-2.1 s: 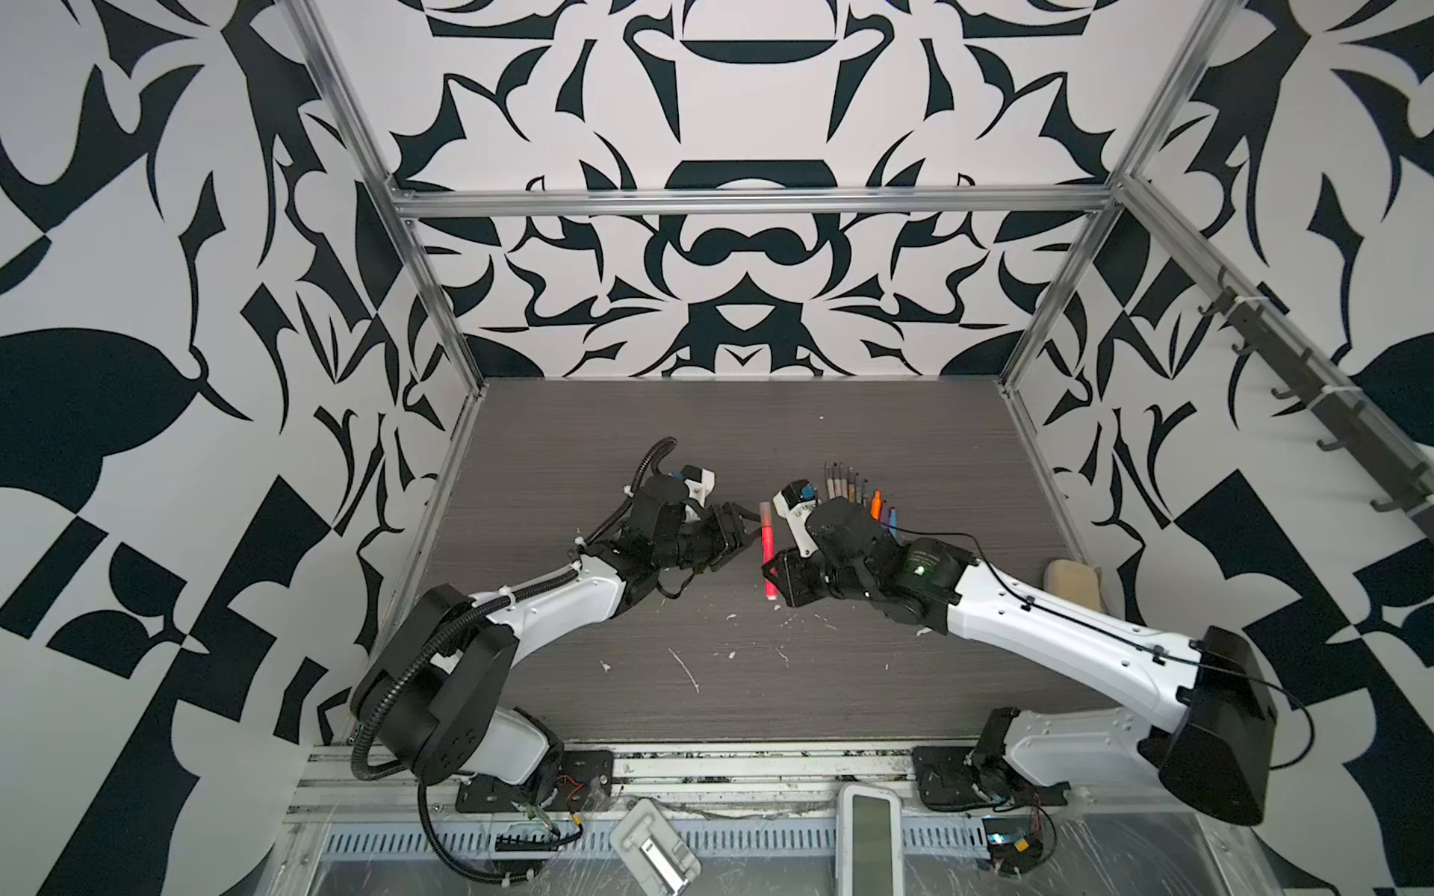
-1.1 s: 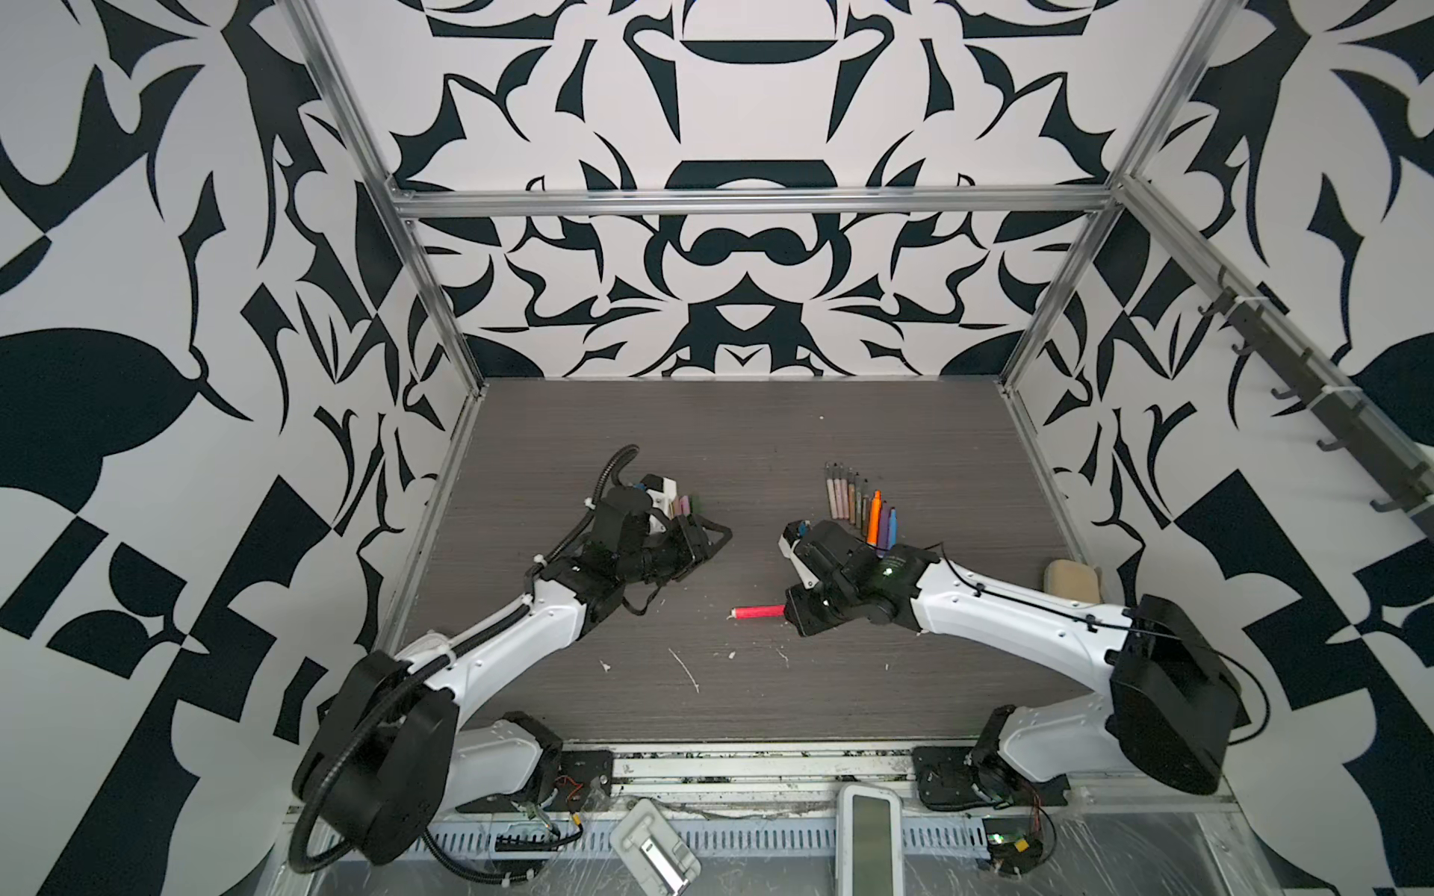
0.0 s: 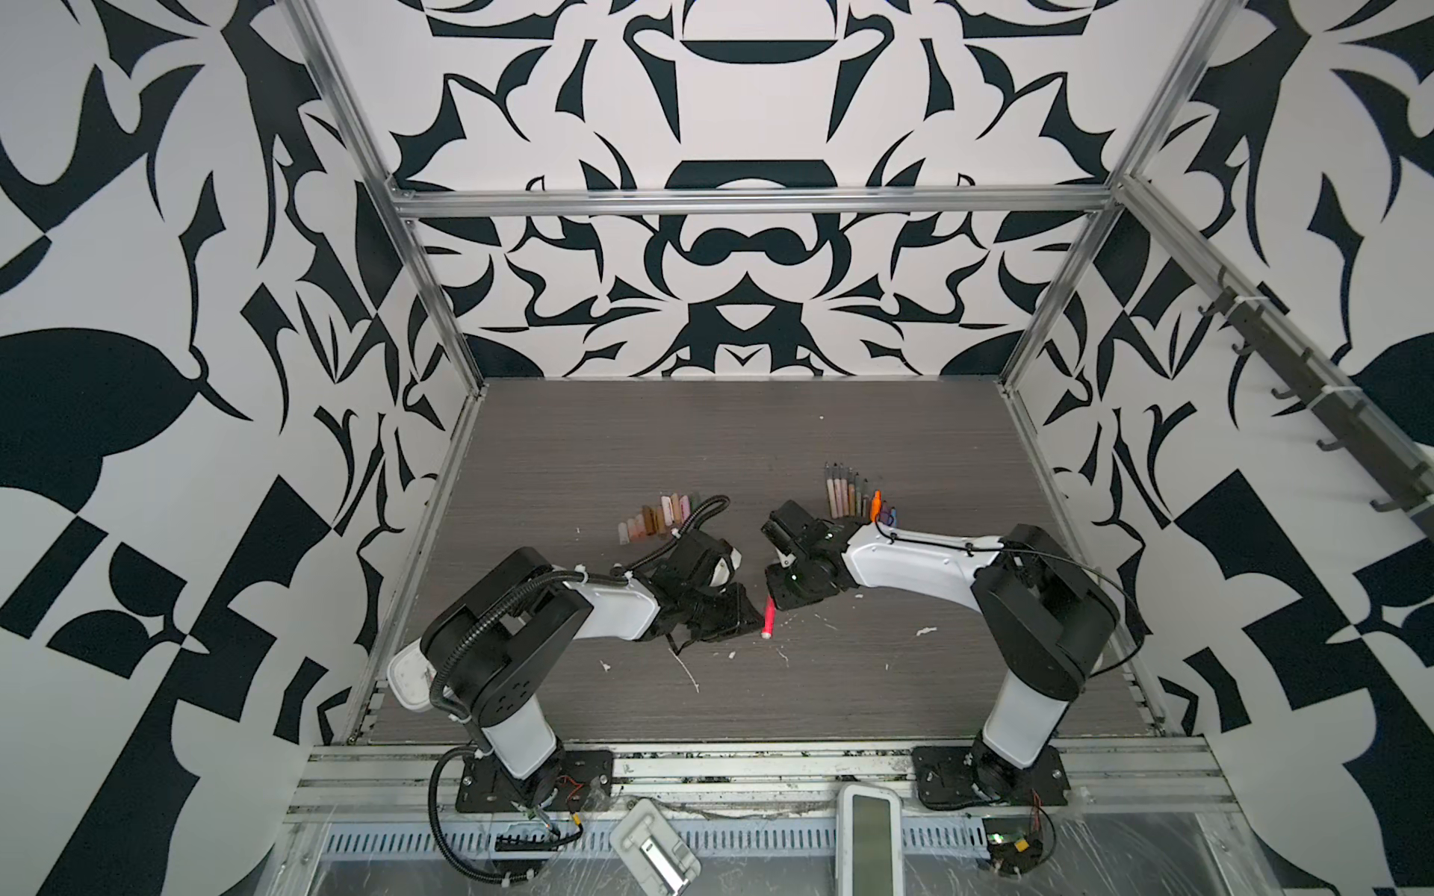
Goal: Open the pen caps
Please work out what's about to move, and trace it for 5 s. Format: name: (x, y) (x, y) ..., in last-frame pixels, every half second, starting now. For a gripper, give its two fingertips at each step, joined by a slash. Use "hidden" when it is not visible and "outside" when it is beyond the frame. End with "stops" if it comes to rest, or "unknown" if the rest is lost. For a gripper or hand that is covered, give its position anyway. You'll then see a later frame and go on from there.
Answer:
robot's left gripper: (757, 625)/(763, 623) (754, 613)/(761, 612) (760, 627)/(762, 627) (763, 628)/(766, 628) (714, 586)/(725, 586) (684, 581)/(699, 579) (687, 588)/(703, 586) (713, 590)/(733, 585) (746, 588)/(762, 579) stops
robot's right gripper: (780, 596)/(788, 594) (789, 598)/(798, 596) (777, 589)/(785, 587) (782, 588)/(790, 586) (781, 617)/(791, 614) (772, 627)/(783, 623) (769, 616)/(777, 614) (784, 618)/(790, 616) (774, 623)/(780, 622) (769, 630)/(775, 629) (763, 635)/(768, 633)

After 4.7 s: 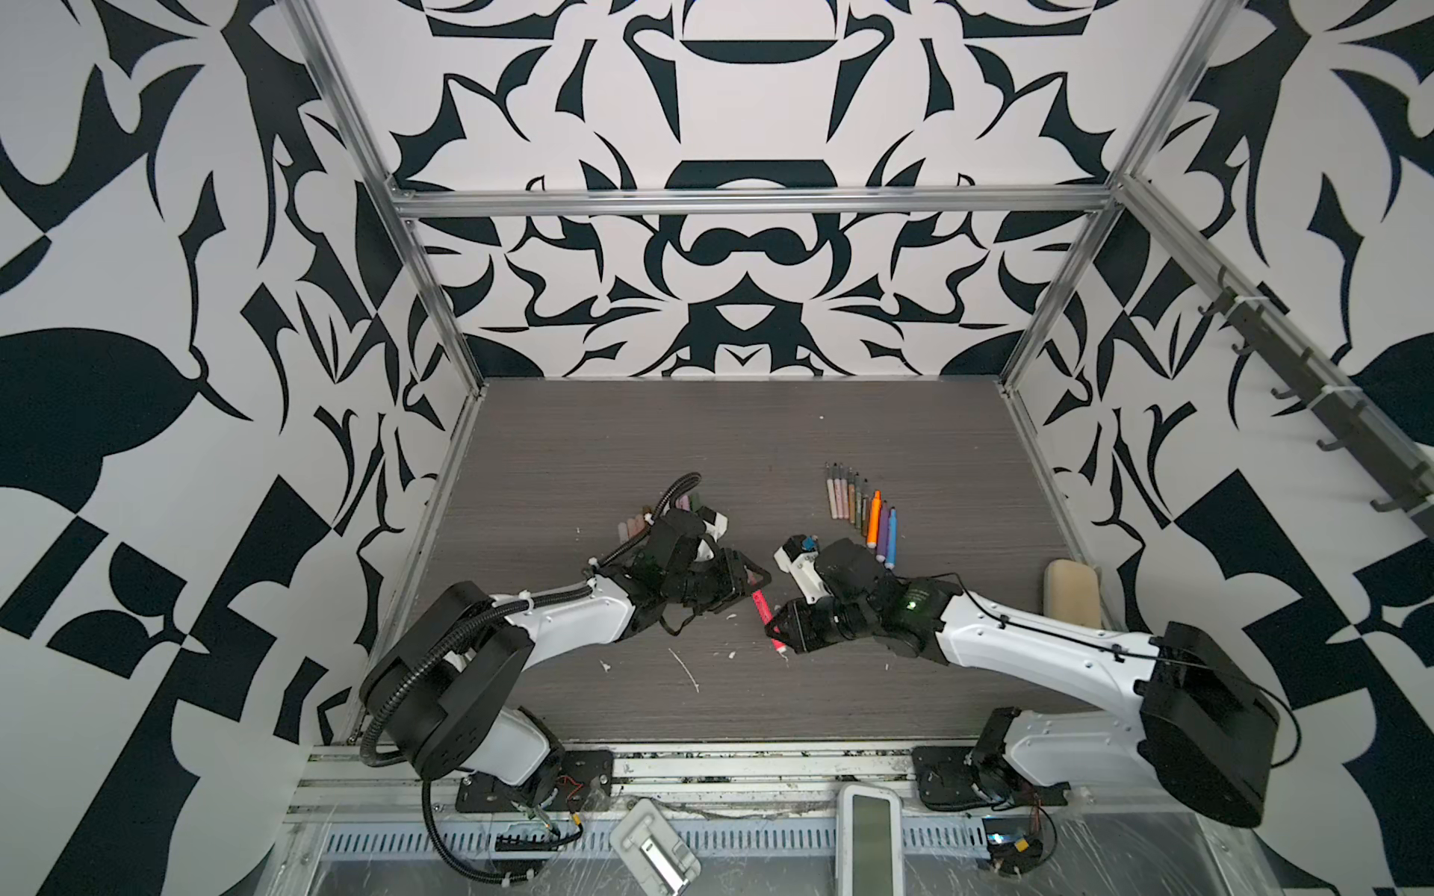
pink highlighter pen: (766, 616) (762, 618) (762, 618) (762, 618) (762, 616) (762, 614) (764, 612) (764, 604) (768, 631) (777, 646) (785, 653)
translucent pink pen cap: (753, 582) (748, 582) (748, 582) (748, 581) (748, 579) (748, 578) (752, 574) (753, 568) (706, 524) hidden (618, 540)
robot's left gripper: (756, 587)/(770, 578) (757, 579)/(761, 576) (754, 578)/(761, 573) (748, 571)/(756, 565) (750, 571)/(759, 564) (752, 571)/(758, 567) (758, 567)/(763, 563) (756, 565)/(761, 561) (729, 533)/(733, 528) (633, 495)/(639, 490) (598, 543)/(606, 540)
robot's right gripper: (767, 632)/(772, 630) (762, 635)/(767, 634) (760, 635)/(765, 633) (761, 637)/(766, 636) (761, 634)/(766, 632) (761, 631)/(766, 629) (749, 623)/(761, 620) (749, 623)/(755, 622) (746, 623)/(751, 622) (765, 663)/(771, 661) (773, 669)/(779, 666)

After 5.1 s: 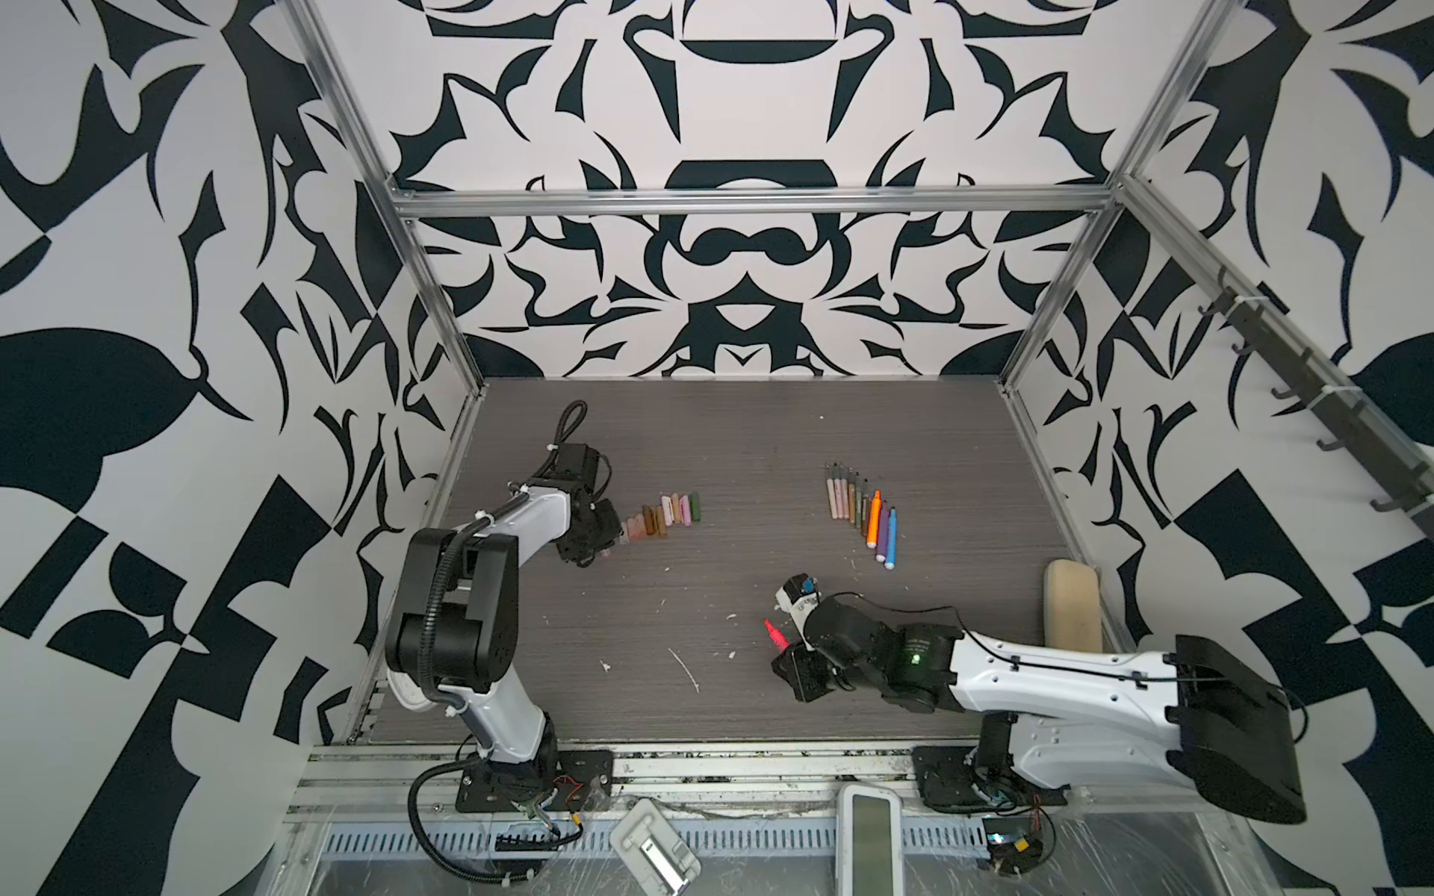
pink highlighter pen: (786, 654) (789, 650) (792, 649) (804, 636) (827, 614) hidden (930, 556) (911, 559) stops
robot's left gripper: (599, 544)/(607, 541) (601, 534)/(612, 529) (605, 535)/(619, 527) (604, 527)/(618, 519) (607, 524)/(620, 516) (608, 502)/(622, 492) (631, 486)/(643, 475) (614, 479)/(623, 467) (615, 479)/(624, 467) (612, 478)/(621, 466) (604, 494)/(614, 482)
robot's right gripper: (774, 667)/(780, 665) (776, 664)/(782, 662) (779, 665)/(785, 662) (786, 649)/(792, 647) (845, 600)/(851, 599) (926, 568)/(932, 571) (914, 557)/(920, 560) (906, 556)/(921, 564) (901, 551)/(912, 558) (899, 545)/(908, 550) (906, 530)/(919, 537)

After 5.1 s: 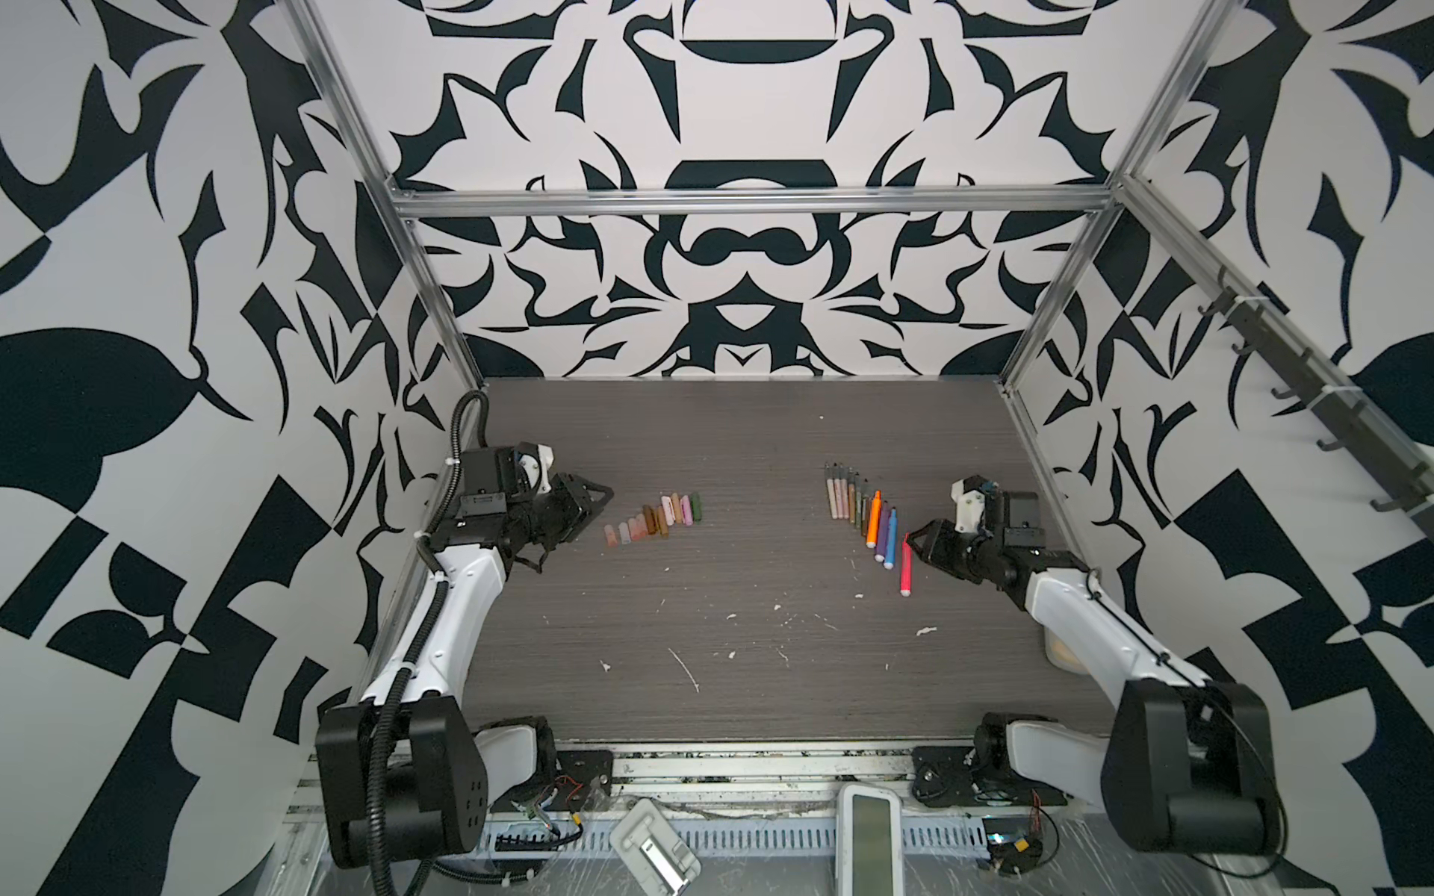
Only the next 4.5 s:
robot's left gripper: (600, 506)/(611, 493) (598, 555)/(598, 555) (600, 526)/(600, 526) (599, 533)/(599, 533) (613, 532)/(613, 531) (612, 532)/(613, 531) (598, 549)/(599, 548) (537, 520)/(552, 506) (499, 536)/(551, 515) (494, 509)/(549, 490)
robot's right gripper: (908, 539)/(922, 546) (912, 559)/(926, 565) (912, 560)/(926, 566) (916, 578)/(929, 585) (920, 585)/(920, 585) (912, 571)/(912, 571) (906, 566)/(906, 566) (935, 550)/(943, 555) (948, 555)/(995, 572) (906, 497)/(960, 500)

